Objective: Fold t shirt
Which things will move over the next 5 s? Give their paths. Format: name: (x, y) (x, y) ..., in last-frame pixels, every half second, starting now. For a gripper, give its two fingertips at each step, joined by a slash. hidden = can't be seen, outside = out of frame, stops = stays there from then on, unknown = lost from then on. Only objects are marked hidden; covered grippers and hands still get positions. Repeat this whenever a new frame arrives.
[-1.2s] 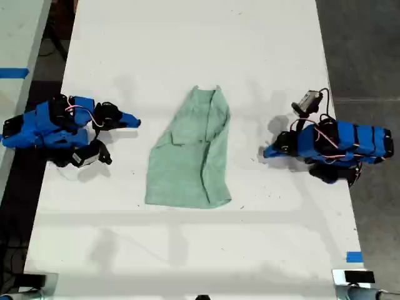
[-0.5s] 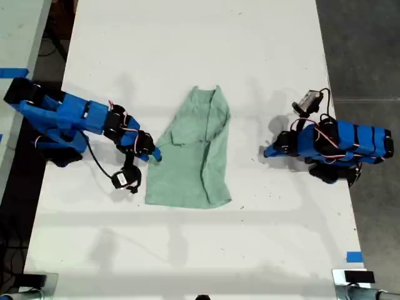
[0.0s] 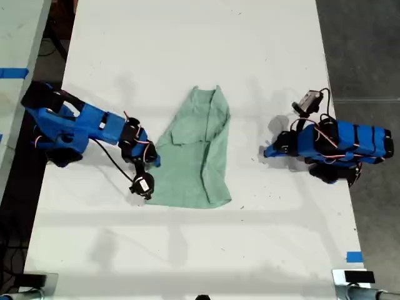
robot's left gripper: (152, 168)/(161, 167) (158, 167)/(158, 167) (182, 165)/(185, 165) (202, 162)/(206, 162) (181, 139)/(181, 139) (144, 126)/(144, 126) stops

